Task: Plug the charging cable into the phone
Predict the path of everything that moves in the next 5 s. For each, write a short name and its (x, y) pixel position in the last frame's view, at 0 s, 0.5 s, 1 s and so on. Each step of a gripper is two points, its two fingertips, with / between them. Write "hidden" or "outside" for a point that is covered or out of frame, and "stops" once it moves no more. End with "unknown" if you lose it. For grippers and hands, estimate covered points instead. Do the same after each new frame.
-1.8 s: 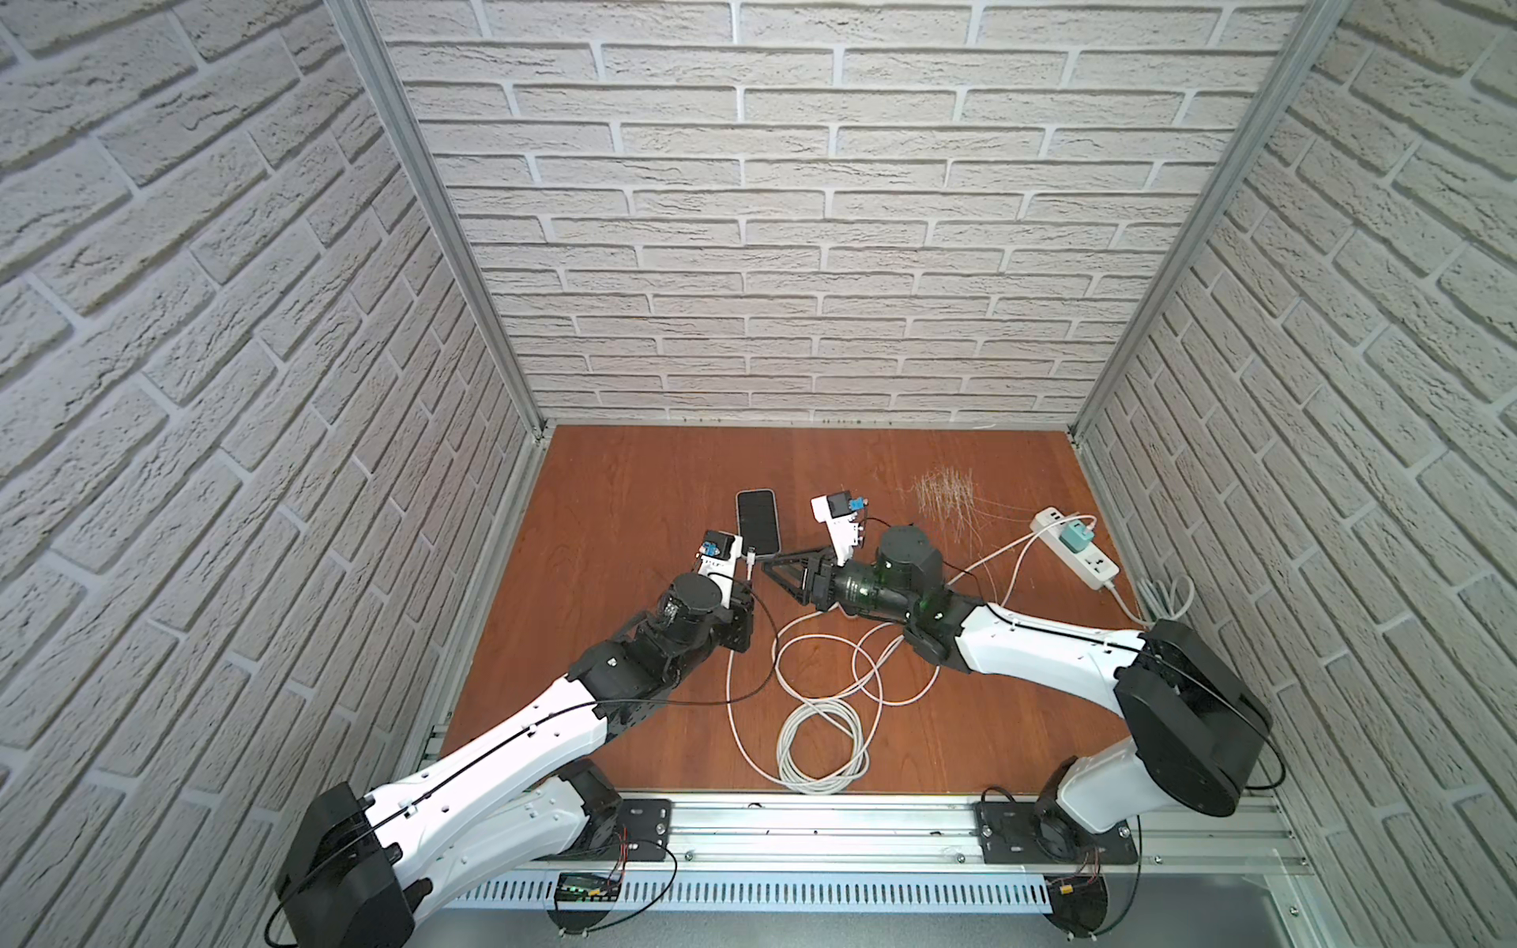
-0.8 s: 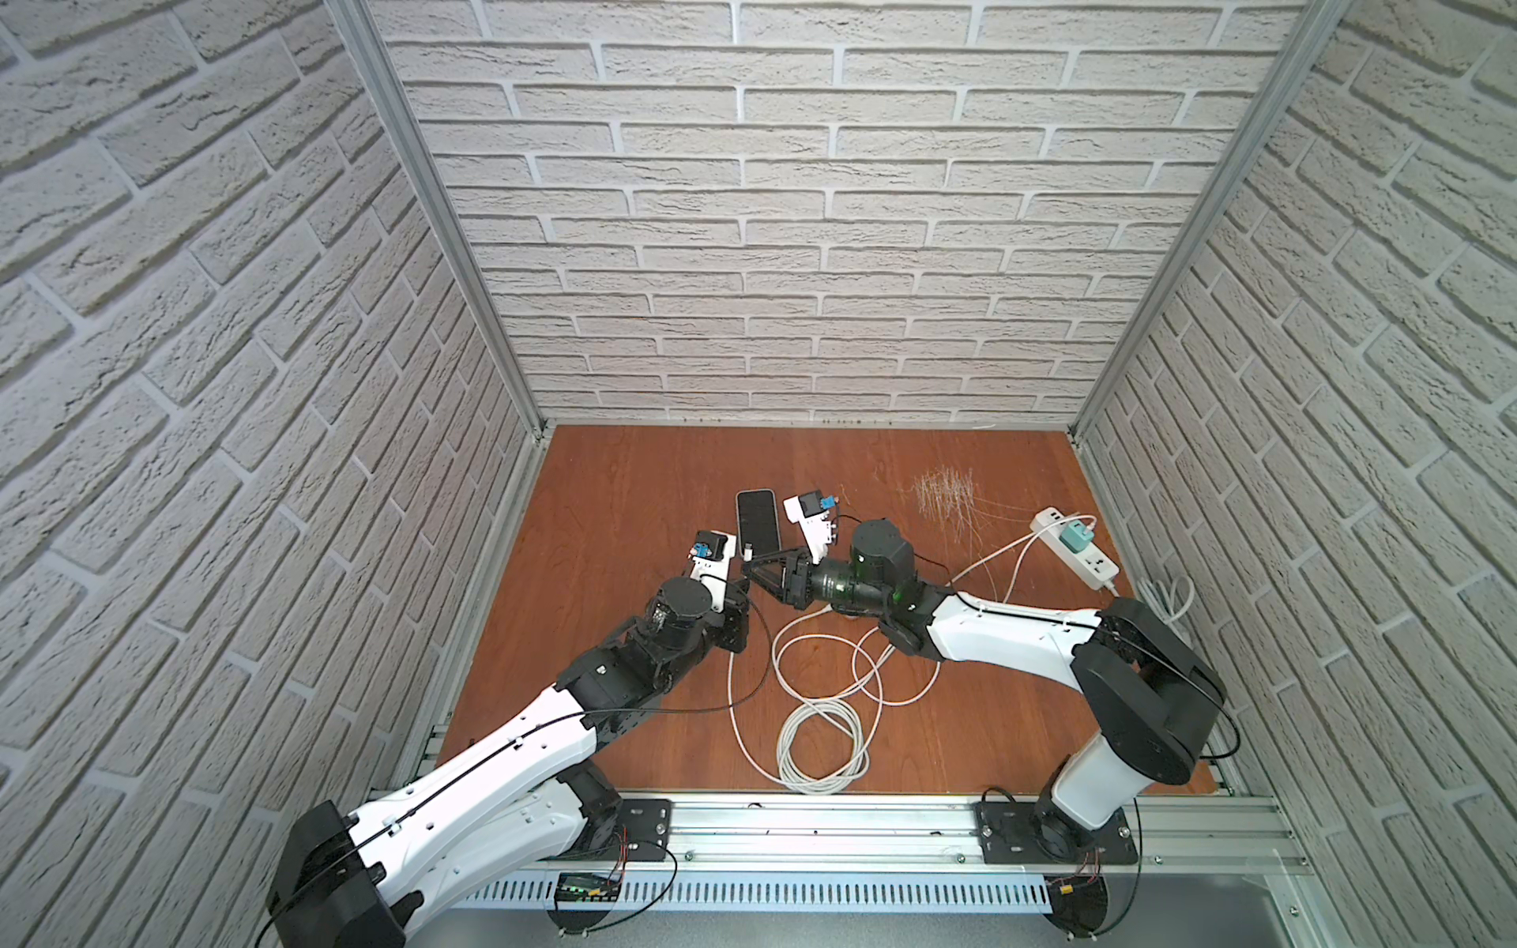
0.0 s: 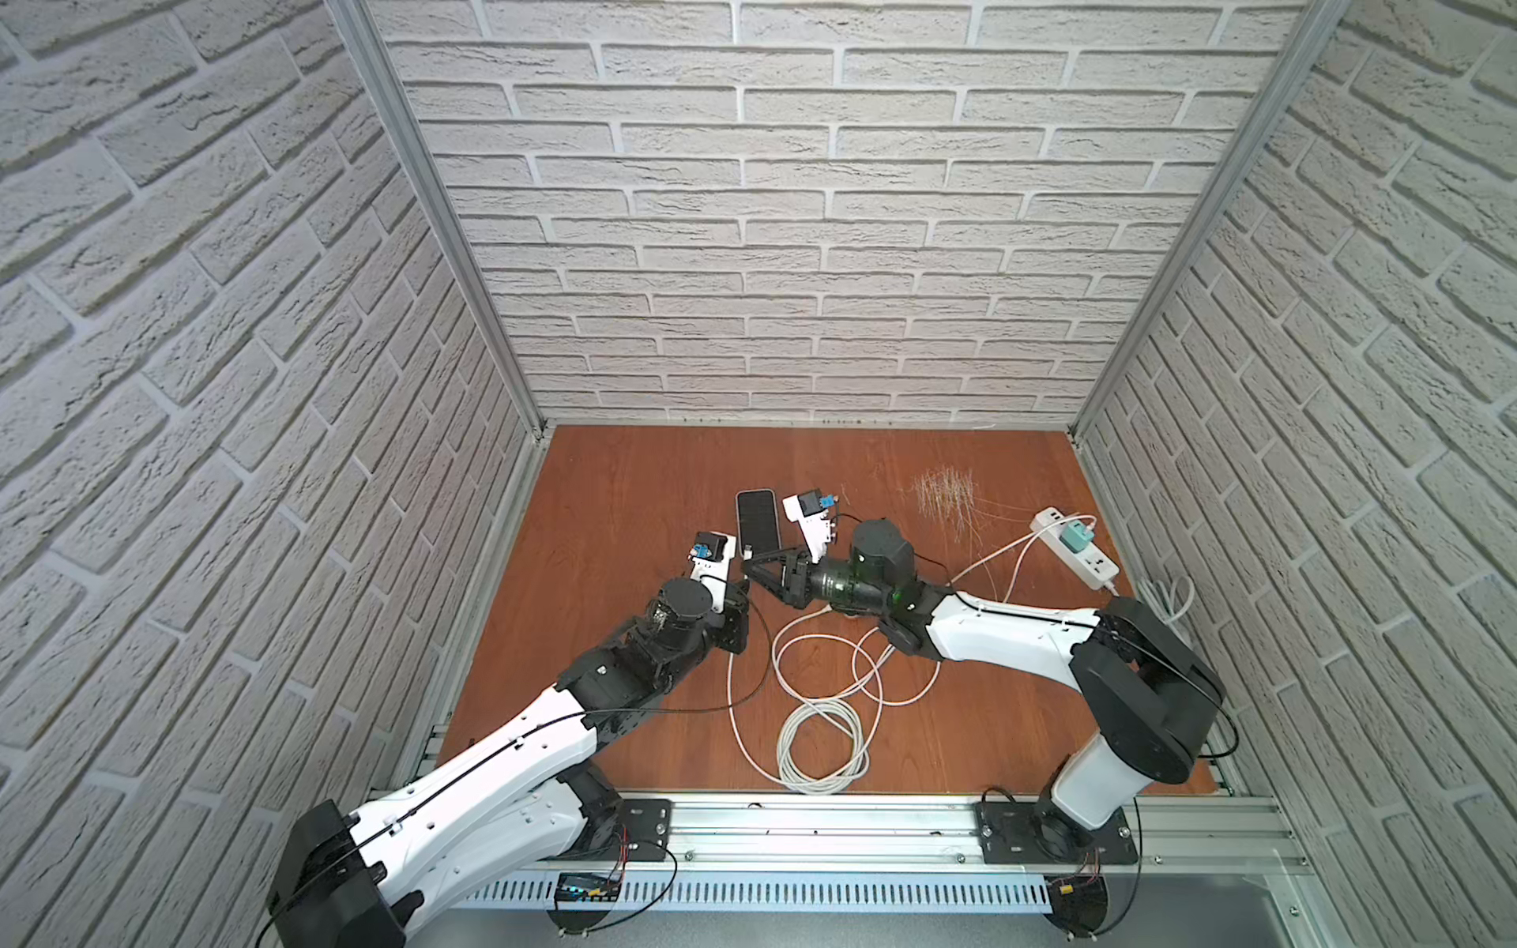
black smartphone: (758, 524) (758, 524) (758, 524) (758, 524) (758, 524) (758, 524) (758, 524) (757, 524) (755, 525) (767, 526) (777, 493)
left gripper: (737, 585)/(747, 588) (735, 584)/(749, 586) (730, 579)/(750, 580) (731, 538)/(748, 548) (739, 503)/(766, 515) (735, 508)/(786, 505) (735, 510)/(790, 510) (734, 511)/(788, 511) (734, 515)/(781, 515) (746, 515)/(793, 515) (756, 490)/(801, 485)
right gripper: (744, 564)/(749, 571) (744, 564)/(749, 571) (756, 561)/(761, 569) (815, 552)/(818, 562) (842, 556)/(844, 565) (838, 560)/(841, 570) (836, 561)/(838, 570) (834, 559)/(837, 569) (834, 559)/(836, 569) (829, 560)/(832, 569) (809, 566)/(812, 575)

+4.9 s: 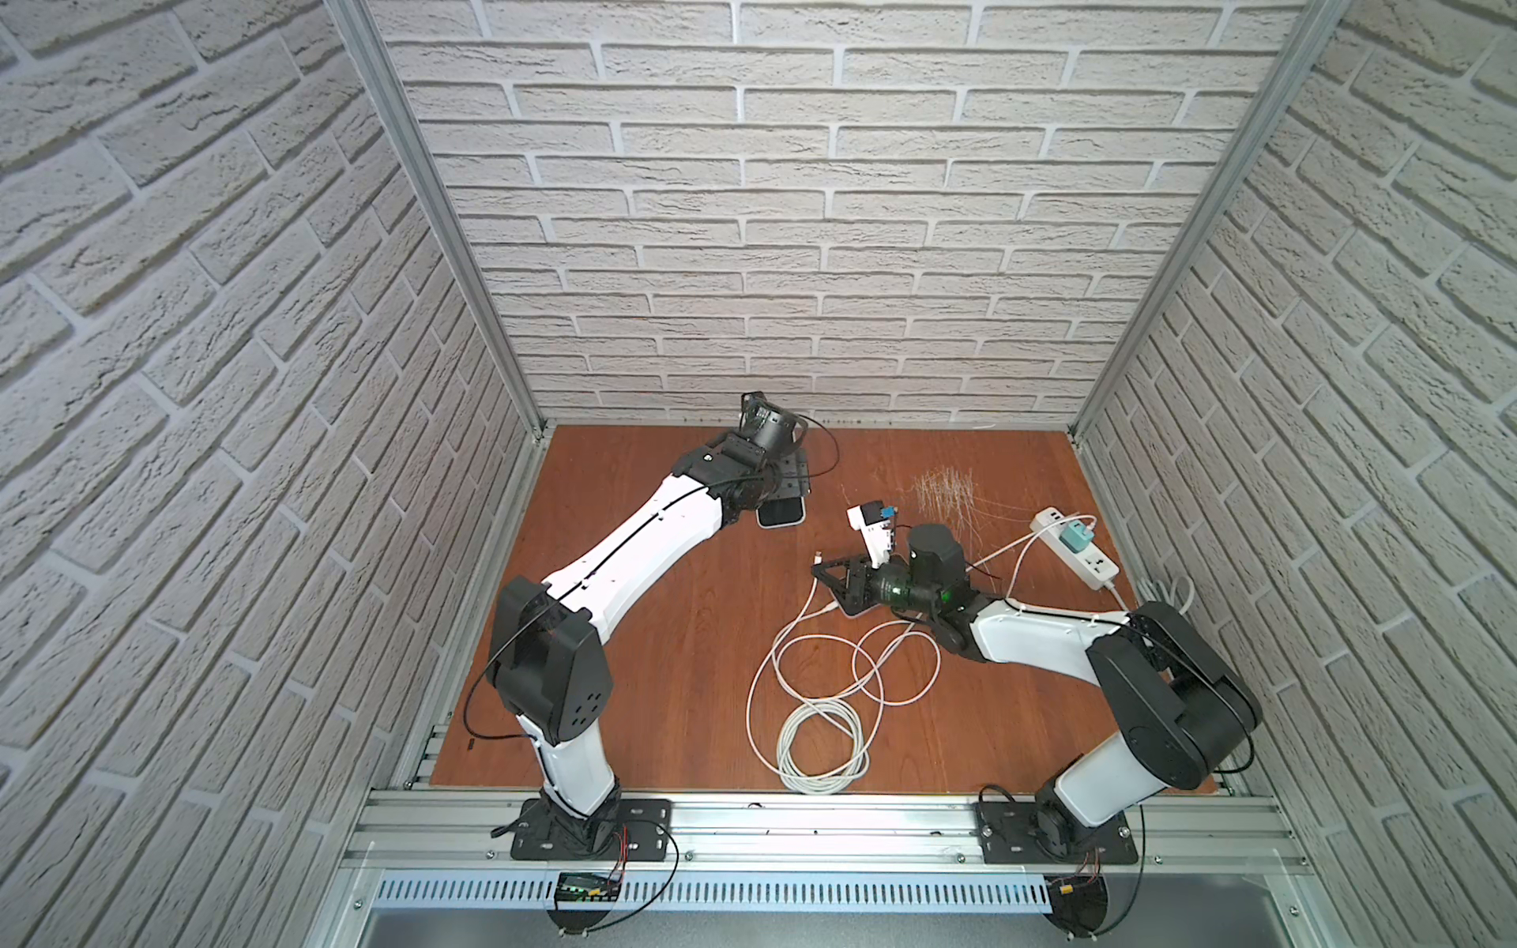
black smartphone: (777, 493) (781, 496) (789, 511) (790, 517) (793, 522) (794, 524) (794, 529) (795, 540) (795, 552) (791, 554) (762, 549)
left gripper: (756, 491)/(801, 486) (759, 493)/(804, 489) (766, 506)/(813, 506) (766, 512)/(814, 512) (769, 518)/(817, 518) (770, 522)/(820, 522) (770, 527)/(820, 527) (771, 540)/(820, 540) (772, 552)/(820, 552) (768, 554)/(816, 553) (742, 552)/(784, 541)
right gripper: (813, 564)/(815, 574) (791, 574)/(794, 581) (789, 576)/(794, 583) (789, 576)/(794, 583) (789, 576)/(794, 583) (789, 576)/(794, 583) (789, 578)/(794, 585) (790, 587)/(795, 594) (792, 596)/(796, 603) (792, 594)/(796, 602) (795, 582)/(802, 594)

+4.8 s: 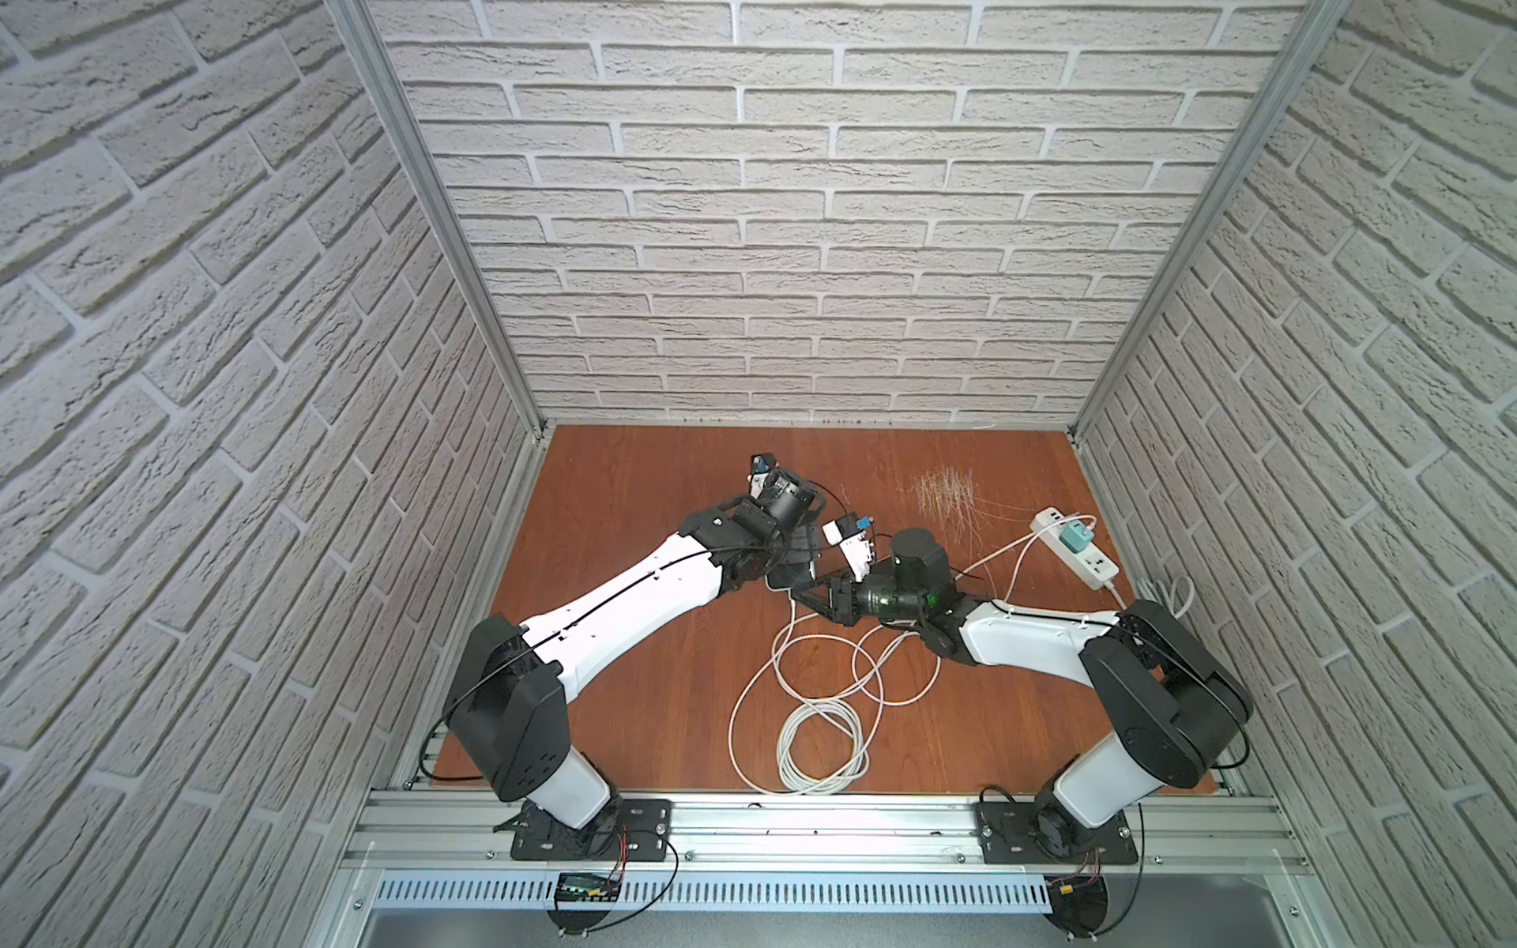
black smartphone: (787, 552) (723, 545) (699, 583) (694, 604) (694, 606) (688, 599) stops
left gripper: (766, 552)/(811, 550) (706, 552)/(744, 529) (685, 595)/(716, 564) (683, 616)/(706, 583) (683, 620)/(706, 585) (676, 613)/(700, 577) (671, 603)/(693, 568) (666, 595)/(692, 558) (654, 549)/(677, 528) (563, 606)/(604, 595) (593, 597)/(620, 584)
right gripper: (792, 590)/(796, 600) (799, 569)/(811, 585) (808, 562)/(820, 581) (811, 562)/(823, 581) (811, 562)/(823, 581) (811, 562)/(823, 581) (811, 562)/(823, 581) (812, 561)/(825, 581) (821, 555)/(835, 581) (975, 541)/(962, 581) (993, 556)/(983, 587)

